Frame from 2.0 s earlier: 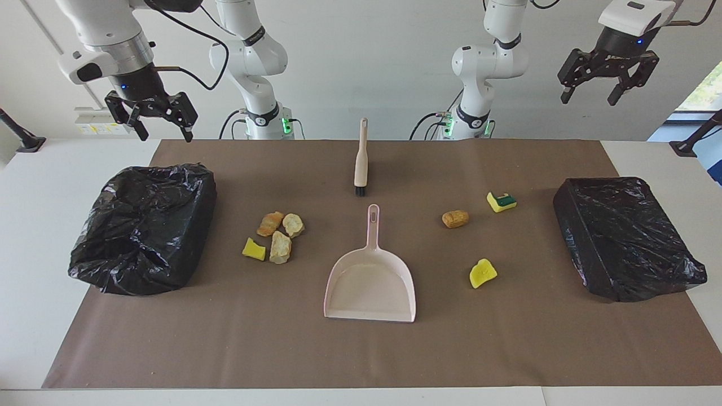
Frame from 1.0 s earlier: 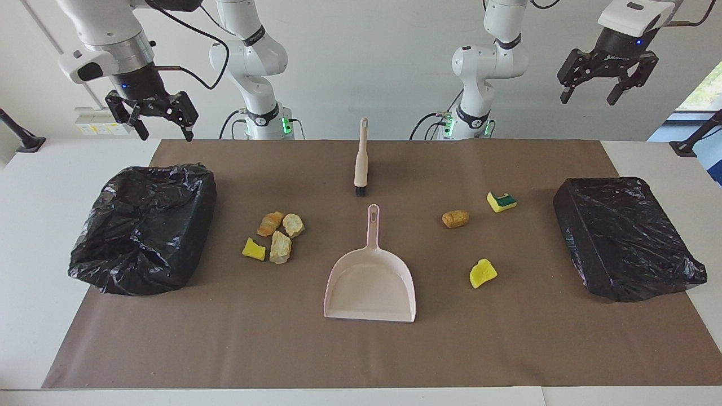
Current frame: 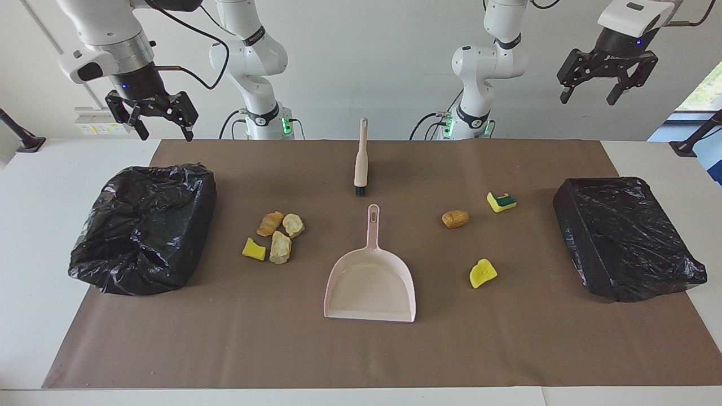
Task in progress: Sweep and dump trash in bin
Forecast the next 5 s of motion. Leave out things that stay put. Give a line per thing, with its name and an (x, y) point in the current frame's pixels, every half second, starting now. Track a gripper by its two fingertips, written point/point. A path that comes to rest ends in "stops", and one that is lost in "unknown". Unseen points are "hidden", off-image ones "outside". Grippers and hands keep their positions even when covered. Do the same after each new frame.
robot's left gripper: (566, 101)/(610, 102) (566, 102)/(609, 103) (566, 101)/(610, 102) (554, 101)/(597, 103) (491, 108)/(531, 113) (429, 120)/(464, 126) (379, 127)/(410, 131) (357, 138)/(384, 141) (351, 137)/(377, 139) (354, 136)/(376, 138) (361, 140)/(369, 140)
robot's right gripper: (148, 138)/(189, 139) (148, 138)/(189, 139) (148, 138)/(189, 139) (148, 138)/(189, 139) (148, 138)/(189, 139) (149, 137)/(190, 138) (160, 134)/(201, 134) (205, 173)/(241, 174) (244, 208)/(278, 210) (290, 224)/(323, 228) (338, 222)/(370, 226)

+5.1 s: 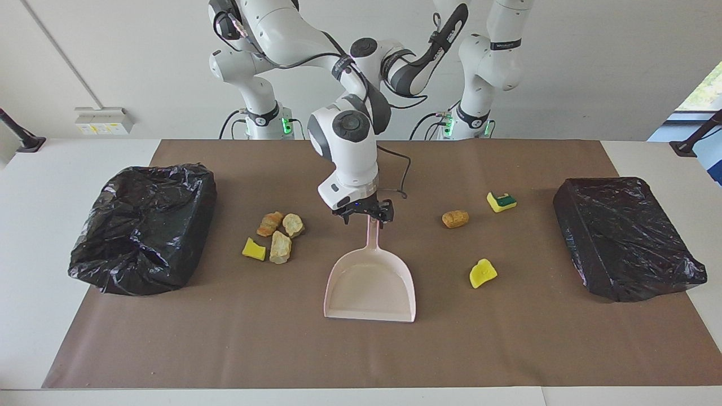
pink dustpan: (370, 281) (370, 281) (368, 281) (364, 275) (362, 262) (355, 246) (351, 228) (363, 233) (374, 233) stops
beige hand brush: hidden hidden hidden (437, 192) (505, 212) (528, 211) (552, 206) (540, 199) (526, 190) (489, 206) (477, 213)
green and yellow sponge: (501, 202) (501, 202) (501, 202) (501, 202) (501, 202) (501, 202) (501, 202) (501, 202) (501, 202) (480, 209) (467, 218)
robot's left gripper: (362, 140)/(369, 141) (366, 143)/(373, 144) (385, 148)/(392, 148) (424, 164)/(432, 163) (497, 181)/(505, 180) (524, 182)/(532, 180) (534, 180)/(541, 178) (517, 171)/(524, 168) (492, 166)/(499, 162) (463, 187)/(469, 184) (443, 193)/(449, 190)
robot's right gripper: (347, 222)/(379, 226) (354, 226)/(386, 230) (363, 230)/(377, 231) (360, 231)/(371, 231) (327, 215)/(337, 210) (312, 190)/(319, 182) (318, 198)/(323, 189) (327, 206)/(332, 198) (330, 215)/(334, 206) (331, 216)/(336, 201) (327, 215)/(330, 206)

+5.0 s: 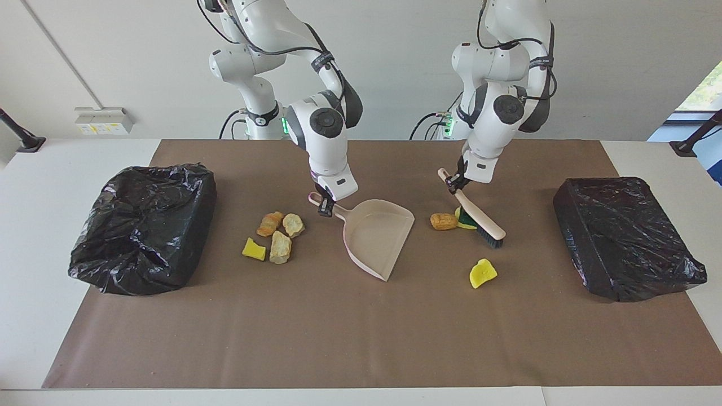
pink dustpan: (375, 233) (373, 225) (371, 223) (374, 226) (383, 227) (395, 227) (399, 229) (399, 229) (399, 229) (394, 230) (346, 230)
beige hand brush: (476, 213) (447, 213) (402, 202) (439, 223) (485, 244) (511, 261) (488, 256) (452, 239) (430, 224) (452, 224) (442, 210)
brown potato: (443, 221) (413, 222) (385, 226) (388, 229) (396, 230) (406, 230) (411, 232) (398, 227) (385, 221) (380, 220) (332, 220)
green and yellow sponge: (466, 219) (435, 226) (382, 208) (386, 211) (394, 212) (406, 212) (410, 214) (407, 214) (403, 213) (399, 212) (355, 212)
large yellow sponge piece: (483, 273) (483, 273) (483, 273) (483, 273) (483, 273) (478, 272) (466, 268) (430, 251) (399, 236) (393, 237) (347, 238)
robot's left gripper: (441, 193)/(447, 190) (406, 183)/(413, 182) (390, 176)/(398, 176) (435, 195)/(443, 195) (504, 220)/(513, 220) (514, 228)/(523, 230) (493, 220)/(501, 224) (448, 201)/(456, 205) (437, 196)/(444, 199) (460, 189)/(469, 191) (438, 178)/(446, 179)
robot's right gripper: (328, 215)/(330, 206) (325, 217)/(327, 208) (325, 217)/(327, 209) (327, 217)/(330, 208) (340, 207)/(343, 198) (350, 213)/(354, 205) (351, 213)/(355, 205) (351, 213)/(355, 204) (351, 213)/(355, 204) (346, 212)/(350, 203) (279, 209)/(285, 200)

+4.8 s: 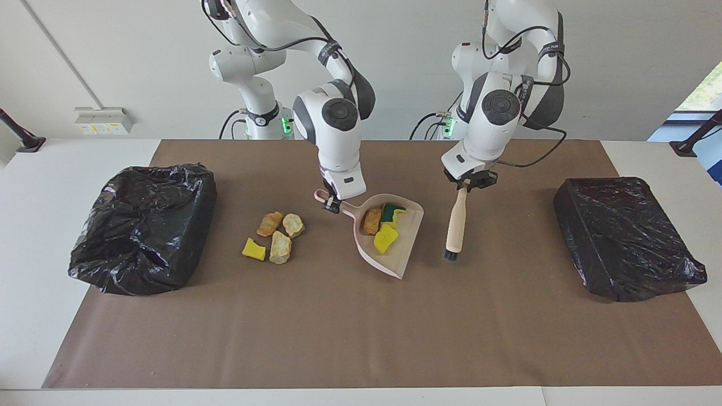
pink dustpan: (385, 231) (273, 229) (168, 217) (141, 202) (133, 195) (118, 178) (151, 189) (220, 212) (287, 251) (336, 283) (371, 293)
beige hand brush: (457, 221) (413, 189) (380, 165) (377, 162) (373, 161) stops
brown potato: (371, 221) (260, 219) (160, 209) (151, 202) (157, 199) (177, 197) hidden hidden (187, 200) stops
green and yellow sponge: (391, 213) (288, 211) (192, 202) (170, 191) (169, 187) (168, 188) hidden (167, 189) stops
large yellow sponge piece: (385, 238) (276, 237) (181, 227) (170, 216) (171, 213) (169, 214) hidden (169, 219) stops
robot's left gripper: (454, 186)/(462, 188) (405, 157)/(413, 157) (371, 138)/(378, 138) (370, 137)/(377, 137) (363, 137)/(386, 137) (373, 152)/(400, 154) (424, 160)/(457, 165) (505, 145)/(546, 151) (536, 134)/(580, 140) (551, 135)/(596, 141) (550, 134)/(594, 140)
robot's right gripper: (308, 210)/(314, 201) (215, 209)/(222, 200) (92, 197)/(100, 187) (63, 194)/(65, 184) (66, 198)/(64, 187) (48, 164)/(46, 151) (74, 163)/(78, 152) (165, 180)/(173, 171) (263, 207)/(274, 201) (327, 227)/(339, 226) (373, 241)/(384, 241)

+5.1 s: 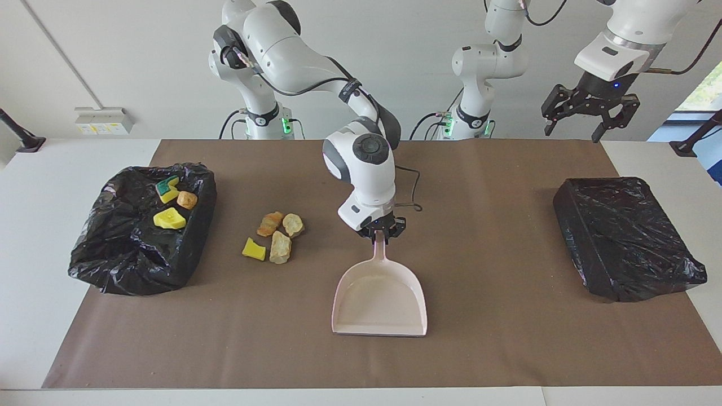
pink dustpan: (379, 295) (379, 293) (379, 293) (379, 293) (379, 293) (379, 293) (376, 294) (369, 294) (374, 294) (395, 273) (397, 265)
beige hand brush: (370, 160) (370, 160) (370, 160) (370, 160) (370, 160) (370, 160) (367, 160) (360, 160) (337, 161) (294, 178) (270, 187)
robot's left gripper: (550, 134)/(594, 140) (549, 133)/(593, 139) (545, 135)/(589, 141) (474, 177)/(516, 189) (401, 220)/(436, 230) (374, 236)/(407, 243) (367, 249)/(398, 254) (371, 249)/(383, 251) (375, 250)/(386, 251) (408, 227)/(419, 231) (424, 221)/(432, 227)
robot's right gripper: (374, 242)/(386, 242) (365, 223)/(390, 224) (360, 160)/(391, 159) (359, 137)/(386, 137) (359, 137)/(384, 138) (363, 139)/(381, 140) (370, 140)/(377, 140) (362, 139)/(368, 139) (337, 136)/(345, 136) (297, 150)/(304, 150) (235, 172)/(243, 172)

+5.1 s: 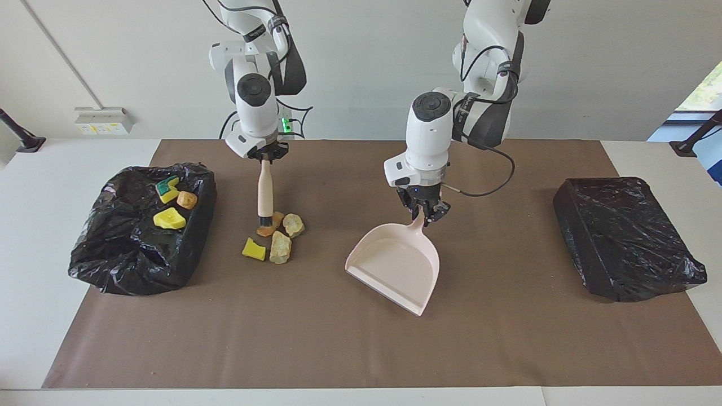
pink dustpan: (397, 263) (394, 254) (387, 245) (384, 241) stops
beige hand brush: (265, 189) (238, 231) (280, 228) (287, 220) (249, 208) (283, 200) (317, 195) (323, 192) (302, 207) (279, 231) (279, 232)
small yellow sponge piece: (254, 249) (255, 249) (292, 244) (305, 242) (289, 252) (290, 253) (290, 253) (290, 253) (290, 253) (292, 251) (298, 248)
golden croissant piece: (270, 223) (270, 223) (287, 216) (298, 211) (298, 211) (312, 211) (329, 212) (339, 215) (339, 220) stops
small round bread piece: (293, 224) (293, 224) (305, 218) (317, 213) (317, 213) (328, 216) (344, 221) (362, 227) (371, 230) stops
pale bread chunk: (280, 247) (280, 247) (307, 244) (319, 242) (312, 246) stops
robot's right gripper: (228, 177)/(237, 177) (227, 201)/(236, 200) (279, 197)/(287, 196) (287, 182)/(295, 182) (245, 171)/(254, 172) (285, 167)/(292, 168) (332, 162)/(339, 162) (350, 155)/(358, 155) (301, 169)/(310, 168) (255, 203)/(264, 202) (300, 191)/(307, 189)

